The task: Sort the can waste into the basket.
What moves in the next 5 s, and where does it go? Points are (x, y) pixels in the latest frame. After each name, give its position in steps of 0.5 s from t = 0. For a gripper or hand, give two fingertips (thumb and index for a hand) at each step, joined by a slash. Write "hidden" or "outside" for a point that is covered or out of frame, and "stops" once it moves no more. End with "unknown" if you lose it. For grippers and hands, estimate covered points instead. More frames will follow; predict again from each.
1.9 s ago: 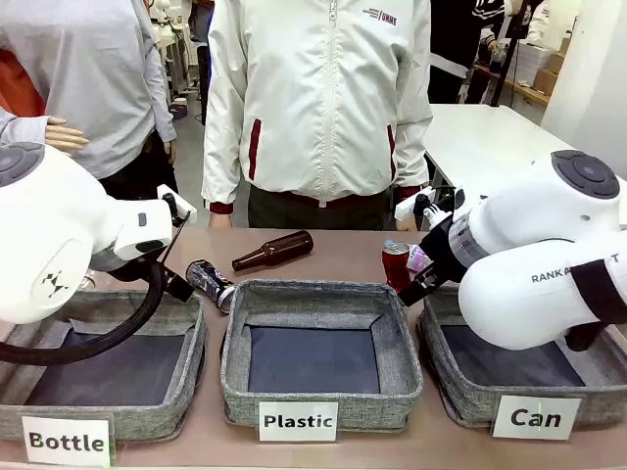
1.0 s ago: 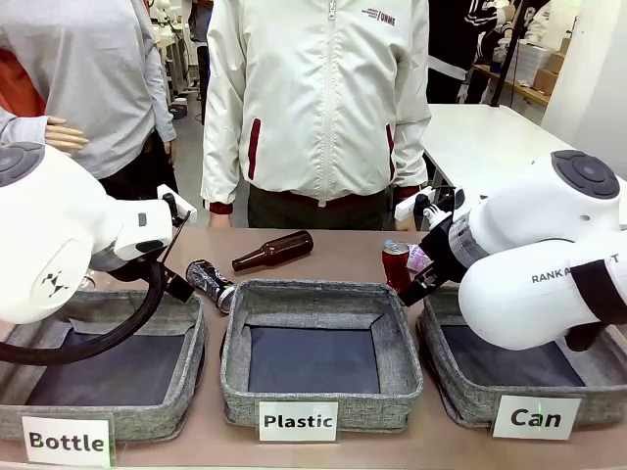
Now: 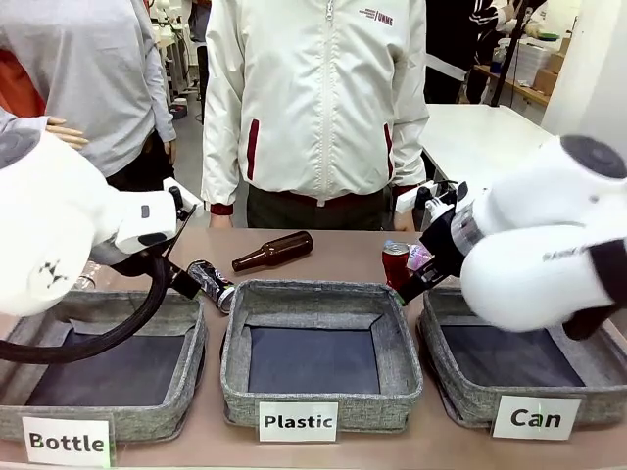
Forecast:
small plastic bottle with blue cap and pink label: (423, 259) (423, 259) (423, 259) (422, 257) (418, 251) (414, 245) (384, 223) (346, 211) (340, 284) (308, 336) (295, 365)
hand on the right: (396, 231)/(404, 243) (389, 229)/(396, 240) (385, 220)/(388, 233) (389, 216)/(392, 231) (396, 228)/(415, 244) (404, 241)/(438, 258) (378, 219)/(402, 246) (341, 199)/(346, 238) (342, 278)/(364, 315) (343, 225)/(339, 240) (347, 199)/(335, 203)
robot's left gripper: (193, 295)/(159, 272) (147, 232)/(117, 231) outside outside outside outside (84, 177)/(56, 211) (183, 220)/(141, 231) (118, 197)/(91, 222) (114, 228)/(90, 250) (205, 254)/(171, 254)
robot's right gripper: (432, 274)/(398, 296) (507, 231)/(479, 218) outside outside outside stops

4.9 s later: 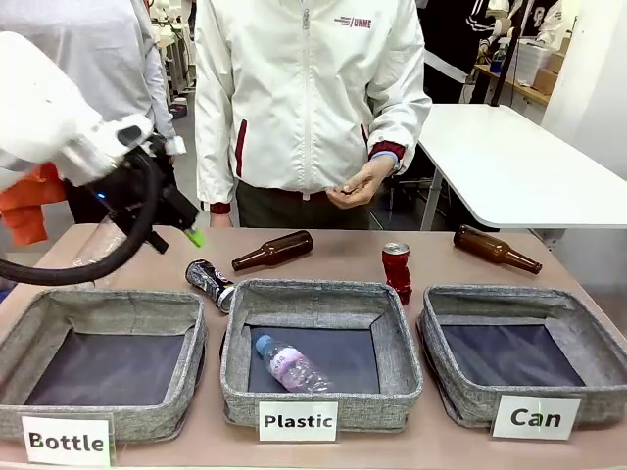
small plastic bottle with blue cap and pink label: (292, 366) (308, 362) stops
brown glass bottle: (276, 251) (276, 251) (276, 251) (276, 251) (276, 251) (277, 248) (279, 240) (269, 242) (208, 282) (146, 322) (120, 355)
hand on the left: (230, 238)/(222, 251) (219, 241)/(212, 254) (217, 241)/(208, 254) (246, 240)/(235, 253) (275, 239)/(262, 252) (291, 235)/(280, 251) (290, 226)/(286, 250) (277, 227)/(274, 257) (217, 266)/(193, 295) (157, 305)/(113, 332) (167, 314)/(134, 340)
hand on the right: (344, 191)/(327, 192) (360, 233)/(366, 246) (353, 231)/(360, 244) (359, 232)/(366, 245) (366, 233)/(372, 246) (370, 234)/(376, 247) (371, 235)/(376, 247) (372, 235)/(378, 247) (373, 234)/(379, 246) (374, 232)/(381, 245) (378, 229)/(384, 242)
robot's left gripper: (201, 245)/(167, 250) (212, 254)/(180, 245) (212, 263)/(181, 253) (211, 270)/(209, 243) (174, 278)/(209, 253) (178, 255)/(213, 223) (5, 288)/(49, 232) outside (106, 252)/(144, 211) outside outside

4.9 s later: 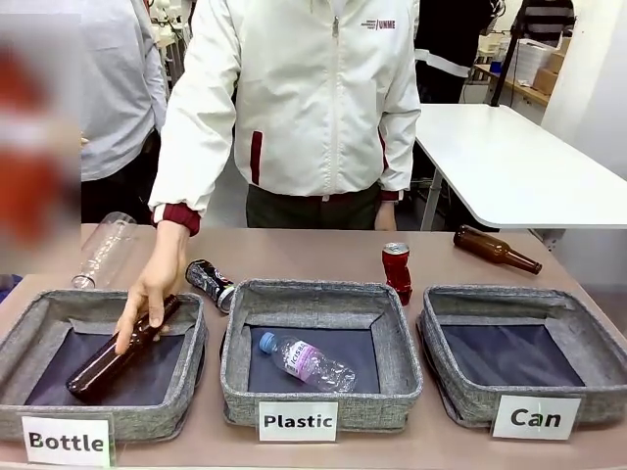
brown glass bottle: (120, 352) (121, 366) (123, 380) stops
brown glass bottle: (494, 249) (494, 249) (494, 249) (494, 249) (494, 249) (494, 249) (494, 249) (494, 249) (494, 249) (480, 246) (426, 222)
black Pepsi can: (213, 286) (213, 286) (213, 286) (213, 286) (213, 286) (213, 286) (213, 286) (213, 286) (216, 283) (219, 256) (171, 243)
hand on the left: (156, 324)/(120, 352) (213, 271)/(192, 292) (270, 218)/(265, 231) (266, 214)/(263, 226) (247, 221)/(242, 234) (228, 229)/(221, 242) (230, 232)/(223, 244) (236, 238)/(228, 250) (249, 241)/(241, 253) (259, 239)/(251, 251) (289, 211)/(282, 233)
hand on the right: (376, 228)/(382, 241) (384, 233)/(390, 246) (392, 238)/(398, 251) (384, 237)/(390, 250) (372, 235)/(378, 248) (360, 233)/(366, 246) (363, 233)/(370, 245) (367, 215)/(363, 225) (470, 233)/(501, 238) (469, 248)/(502, 255) (420, 218)/(437, 230)
robot's left gripper: outside outside (24, 247)/(53, 202) (188, 239)/(212, 209) (207, 259)/(234, 236) (199, 274)/(228, 253) (193, 288)/(222, 268) (203, 288)/(210, 283) (209, 286)/(210, 285) (206, 276)/(219, 265) (170, 249)/(179, 233)

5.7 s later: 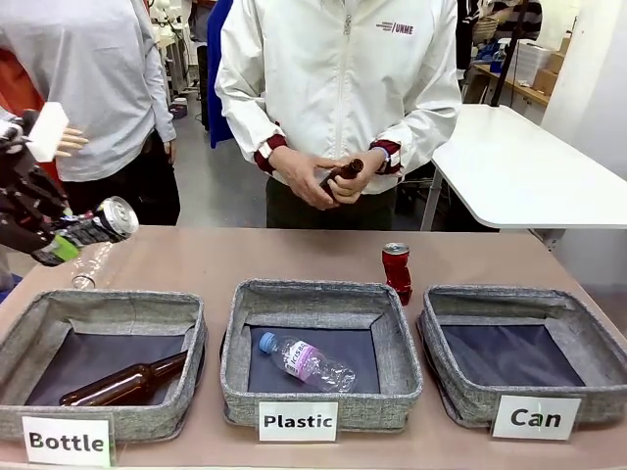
brown glass bottle: (338, 181) (271, 220) (139, 295) (84, 354) (105, 356) (114, 362) stops
black Pepsi can: (85, 232) (109, 229) hidden hidden hidden hidden hidden (458, 272) (524, 282) (532, 299) (507, 372)
hand on the left: (338, 164)/(333, 203) (287, 212)/(264, 239) (161, 283)/(112, 301) (125, 322)/(72, 334) (167, 287)/(124, 302) (273, 206)/(268, 214) (253, 220)/(247, 231) (233, 235)/(225, 248) (234, 239)/(225, 251) (241, 235)/(235, 248) (271, 211)/(271, 225)
hand on the right: (338, 164)/(330, 183) (362, 197)/(356, 206) (393, 228)/(400, 237) (393, 228)/(399, 236) (388, 229)/(394, 239) (368, 230)/(374, 242) (366, 231)/(372, 243) (363, 231)/(369, 244) (362, 233)/(369, 246) (366, 234)/(373, 247) (377, 235)/(383, 248)
robot's left gripper: (75, 255)/(83, 236) (110, 242)/(120, 223) outside outside outside outside (277, 232)/(282, 208) (445, 295)/(446, 274) (512, 303)/(507, 286) (528, 318)/(513, 289) (529, 318)/(511, 284)

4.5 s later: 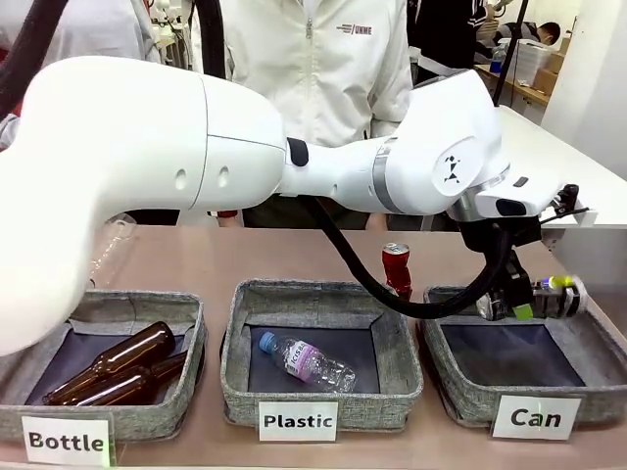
small plastic bottle with blue cap and pink label: (308, 362) (308, 362) (308, 362) (308, 362) (308, 362) (308, 362) (308, 362) (307, 363) (301, 376) (299, 379) (298, 379)
black Pepsi can: (532, 299) (507, 372) stops
large clear plastic bottle: (104, 252) (104, 252) (104, 252) (109, 252) (198, 234) (263, 218) (324, 221) (343, 302) (328, 337) (325, 347) (324, 351)
hand on the left: (241, 235)/(235, 248) (271, 211)/(271, 225) (160, 237)/(113, 243) (134, 258)/(81, 259) (189, 228)/(189, 258) (241, 215)/(266, 246) (327, 194)/(313, 259) (354, 275)/(334, 315) (309, 246)/(292, 264) (278, 238)/(265, 251) (251, 235)/(241, 248)
hand on the right: (366, 234)/(373, 247) (377, 235)/(383, 248) (382, 237)/(388, 250) (384, 237)/(390, 250) (383, 237)/(389, 250) (383, 236)/(389, 249) (382, 233)/(389, 246) (383, 228)/(390, 241) (377, 231)/(384, 244) (370, 232)/(377, 245) (361, 233)/(368, 246)
robot's left gripper: (528, 318)/(513, 289) (529, 318)/(511, 284) (525, 273)/(503, 242) (439, 186)/(410, 180) (198, 82)/(194, 111) outside outside stops
robot's right gripper: outside outside outside outside (598, 260)/(612, 205) (528, 220)/(549, 161) (522, 216)/(541, 158) (522, 215)/(542, 157) (521, 216)/(540, 160) (469, 247)/(456, 233) (475, 254)/(454, 254)

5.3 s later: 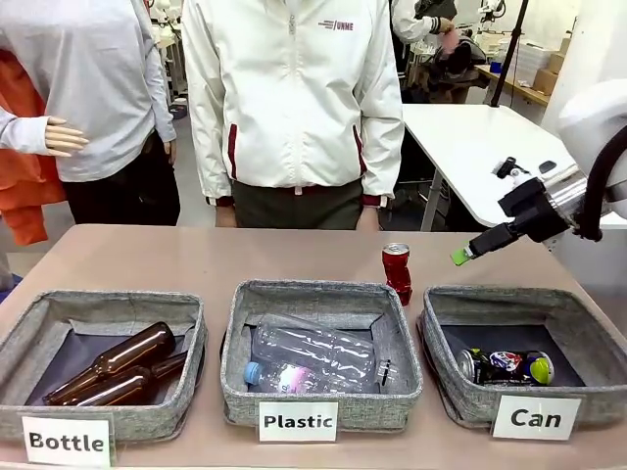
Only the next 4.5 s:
hand on the left: (235, 233)/(227, 246) (237, 233)/(229, 246) (238, 234)/(230, 246) (240, 234)/(231, 247) (251, 234)/(242, 247) (260, 234)/(251, 247) stops
hand on the right: (357, 233)/(363, 246) (359, 233)/(366, 246) (361, 233)/(368, 246) (363, 233)/(370, 246) (375, 234)/(382, 247) (385, 235)/(391, 248) stops
robot's right gripper: (466, 257)/(452, 260) (436, 250)/(449, 270) (424, 250)/(440, 275) (414, 241)/(422, 263) (402, 249)/(409, 269) (397, 260)/(407, 279) (395, 261)/(405, 281) (391, 265)/(402, 284) (387, 275)/(389, 278) (387, 274)/(390, 278)

